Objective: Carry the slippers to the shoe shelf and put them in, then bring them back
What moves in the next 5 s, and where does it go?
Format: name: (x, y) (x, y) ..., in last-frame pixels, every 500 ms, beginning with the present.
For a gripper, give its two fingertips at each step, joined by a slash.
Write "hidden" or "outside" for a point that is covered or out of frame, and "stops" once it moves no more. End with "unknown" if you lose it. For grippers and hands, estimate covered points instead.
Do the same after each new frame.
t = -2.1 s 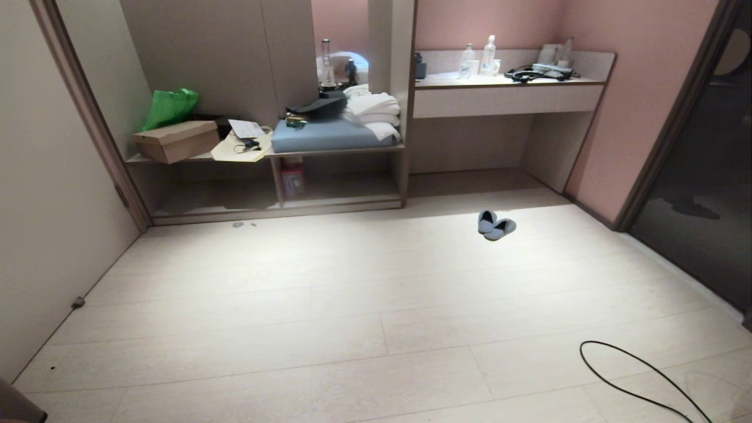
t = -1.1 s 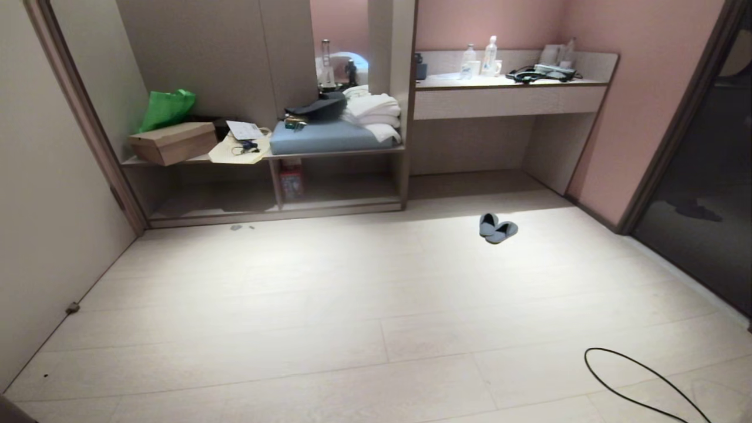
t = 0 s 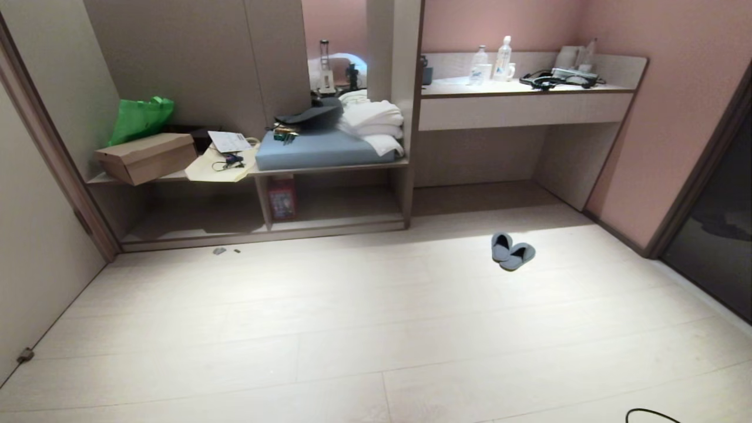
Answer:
gray slipper: (501, 248) (508, 260) (517, 272) (527, 288) (538, 305) (549, 322) (562, 343) (554, 350) (519, 340) (485, 330) (430, 319)
gray slipper: (517, 256) (527, 270) (537, 284) (548, 301) (562, 320) (575, 340) (590, 364) (583, 371) (547, 358) (511, 345) (455, 328)

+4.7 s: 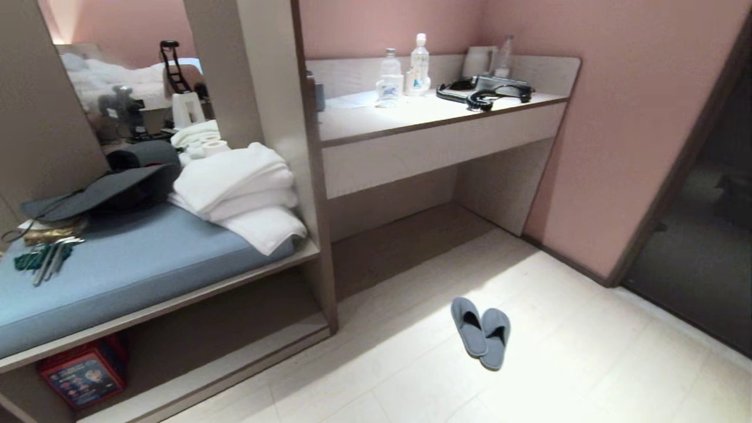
gray slipper: (469, 325) (396, 313) (374, 313) (367, 325) (367, 345) (367, 360) (367, 348) (367, 335) (367, 316) (367, 298) (367, 280)
gray slipper: (495, 338) (420, 320) (398, 317) (391, 329) (392, 351) (394, 365) (394, 353) (395, 340) (395, 322) (396, 303) (397, 286)

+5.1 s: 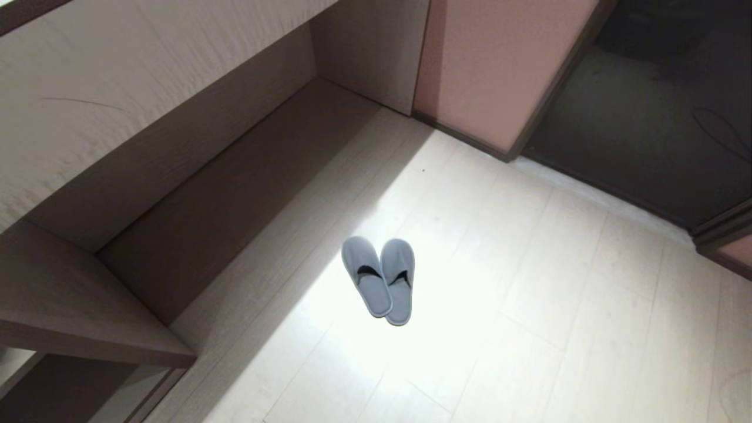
gray slipper: (367, 275) (367, 258) (366, 240) (366, 222) (365, 202) (364, 180) (364, 159) (363, 143) (363, 135) stops
gray slipper: (397, 281) (398, 264) (401, 246) (403, 228) (407, 209) (412, 188) (418, 167) (422, 153) (425, 145) stops
robot's right gripper: outside outside outside outside outside outside outside outside outside outside (625, 235)/(627, 234)

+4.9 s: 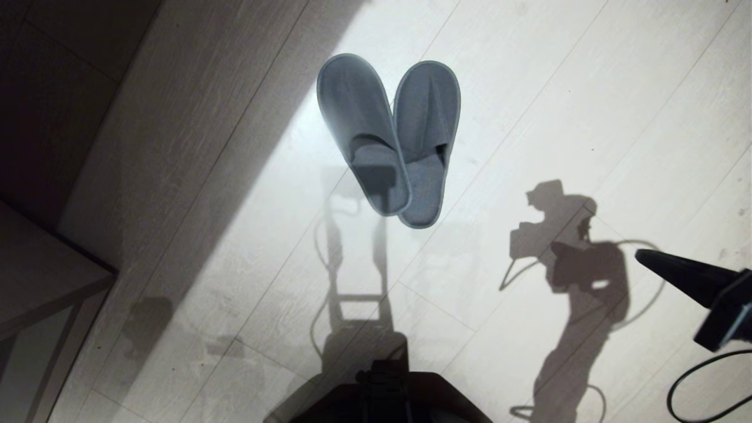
gray slipper: (425, 143) (425, 143) (425, 143) (425, 143) (425, 143) (425, 143) (425, 143) (425, 142) (425, 136) (425, 132) (427, 128)
robot's right gripper: (643, 252)/(644, 251) (534, 156)/(535, 155) (475, 163)/(476, 163) (428, 166)/(452, 160) (401, 168)/(444, 161) (393, 178)/(449, 174) (386, 177)/(446, 165) (384, 168)/(444, 153) (384, 146)/(445, 131) (380, 126)/(434, 113) (405, 124)/(407, 124)

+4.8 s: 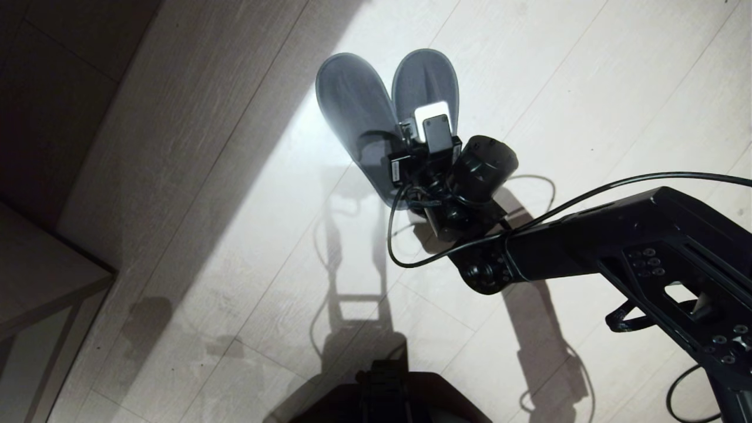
gray slipper: (365, 129) (367, 119) (371, 113) (424, 122) (556, 153) (661, 231) (750, 305) (733, 349) (716, 394) (705, 422) (707, 422)
gray slipper: (425, 132) (430, 123) (440, 119) (505, 130) (630, 164) (695, 246) (751, 322) (751, 360) (751, 398) (751, 422) (751, 422)
robot's right gripper: (391, 127)/(422, 119) (406, 122)/(408, 122) (409, 101)/(410, 100) (462, 113)/(464, 112) (624, 115)/(626, 115) outside outside outside outside stops

